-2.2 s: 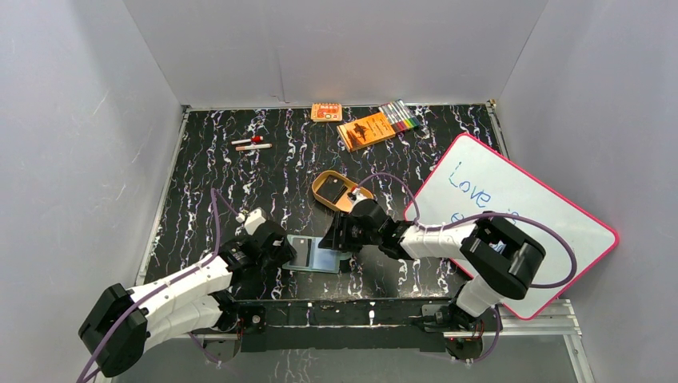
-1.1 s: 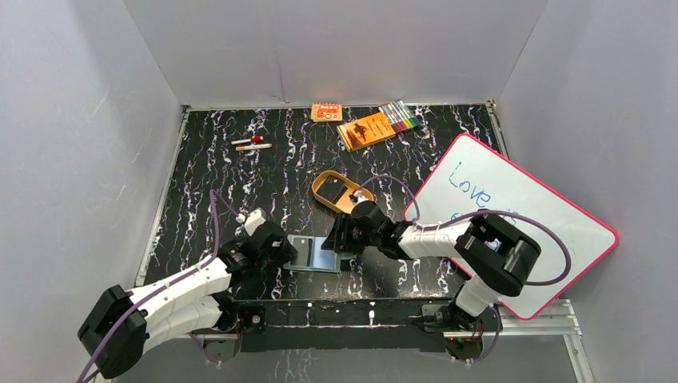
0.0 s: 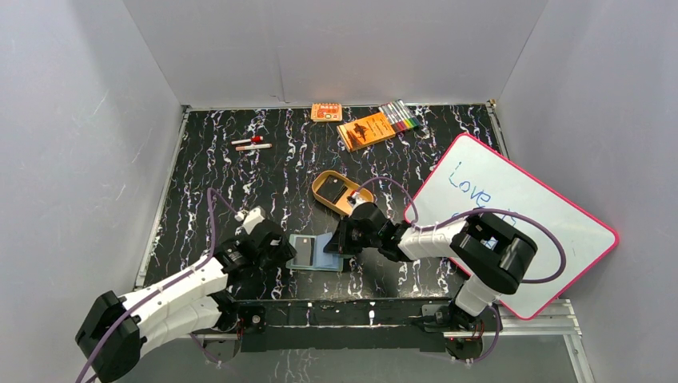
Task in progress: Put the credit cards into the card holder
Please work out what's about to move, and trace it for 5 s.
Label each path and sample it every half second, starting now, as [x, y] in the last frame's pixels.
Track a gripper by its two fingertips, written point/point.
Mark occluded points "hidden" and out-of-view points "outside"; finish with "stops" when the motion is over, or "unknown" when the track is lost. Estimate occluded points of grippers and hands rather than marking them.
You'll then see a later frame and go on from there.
robot's left gripper: [281, 257]/[294, 250] [281, 247]/[295, 240] [295, 242]/[312, 233] [302, 237]/[318, 227] [308, 235]/[312, 233] [306, 235]/[307, 234] [306, 235]/[307, 234] [306, 235]/[307, 234] [306, 235]/[307, 234] [304, 236]/[307, 235] [300, 239]/[301, 238]
robot's right gripper: [324, 249]/[326, 249] [317, 248]/[322, 249] [313, 249]/[319, 250] [309, 248]/[314, 247] [307, 248]/[313, 248] [315, 248]/[323, 247] [312, 254]/[328, 248] [305, 250]/[323, 243] [311, 250]/[326, 245] [322, 248]/[324, 247] [327, 247]/[327, 247]

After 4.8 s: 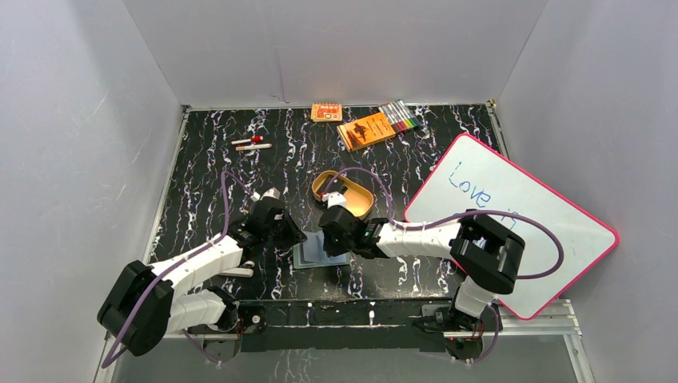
robot's left gripper: [304, 237]/[305, 236] [291, 235]/[300, 231] [311, 244]/[313, 243] [313, 243]/[315, 242] [313, 242]/[314, 242] [311, 243]/[313, 242] [296, 228]/[312, 220] [280, 235]/[297, 225] [277, 238]/[294, 228] stops
robot's right gripper: [325, 247]/[325, 247] [329, 248]/[329, 248] [331, 247]/[331, 247] [340, 238]/[352, 235] [335, 246]/[343, 245] [348, 246]/[357, 245] [341, 188]/[358, 191] [336, 178]/[349, 186] [335, 182]/[347, 191] [335, 187]/[344, 193] [337, 189]/[342, 192]

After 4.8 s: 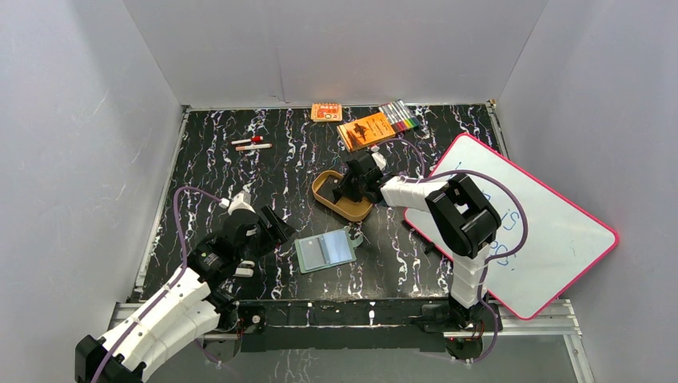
black credit card: [332, 189] [332, 189] [332, 187] [333, 182] [334, 183] [336, 212] [334, 239] [331, 244] stops
robot's left gripper: [276, 239]/[294, 229] [276, 240]/[294, 229] [277, 240]/[294, 230] [277, 240]/[294, 229] [273, 236]/[290, 225] [281, 243]/[298, 234] [290, 255]/[305, 247] [294, 253]/[304, 248] stops
robot's right gripper: [336, 188]/[342, 192] [339, 190]/[342, 192] [341, 188]/[341, 188] [340, 185]/[340, 185] [338, 166]/[338, 166] [340, 211]/[340, 211] [337, 230]/[337, 230] [336, 237]/[336, 237] stops

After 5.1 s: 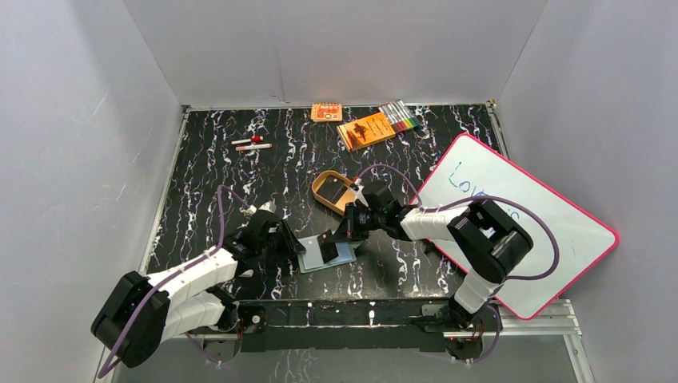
black credit card: [327, 246] [324, 248] [322, 249] [320, 251] [317, 253] [318, 255] stops
robot's right gripper: [331, 240]/[331, 240] [328, 241]/[328, 241] [328, 243]/[328, 243] [327, 245]/[327, 245] [323, 248]/[323, 248] [320, 248]/[326, 250] [316, 250]/[323, 252] [313, 250]/[321, 252] [315, 248]/[326, 250] [315, 252]/[327, 253] [312, 257]/[324, 257]

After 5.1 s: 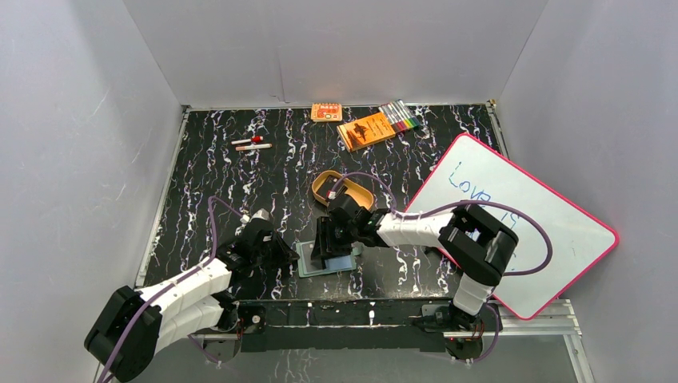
robot's left gripper: [297, 256]/[298, 255] [297, 256]/[298, 255] [291, 254]/[294, 252] [289, 241]/[299, 235] stops
robot's right gripper: [312, 257]/[324, 257] [310, 259]/[322, 260] [313, 255]/[327, 255] [338, 232]/[350, 231] [342, 189]/[353, 193] [334, 183]/[347, 190] [332, 186]/[345, 193] [335, 189]/[343, 194] [338, 192]/[343, 195] [339, 191]/[340, 191] [337, 186]/[337, 186]

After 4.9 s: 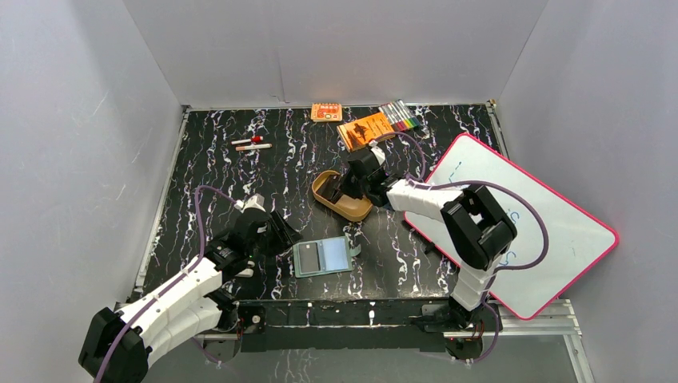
black credit card: [333, 188] [335, 179] [337, 167] [342, 191] [354, 232] [355, 247] [353, 250] stops
robot's right gripper: [336, 187]/[336, 187] [343, 174]/[343, 174] [351, 163]/[351, 163] [345, 166]/[345, 166] [364, 234]/[364, 234] [357, 245]/[357, 245] [357, 246]/[357, 246] [357, 249]/[357, 249] [353, 252]/[353, 252] [351, 243]/[351, 243] [356, 247]/[356, 247]

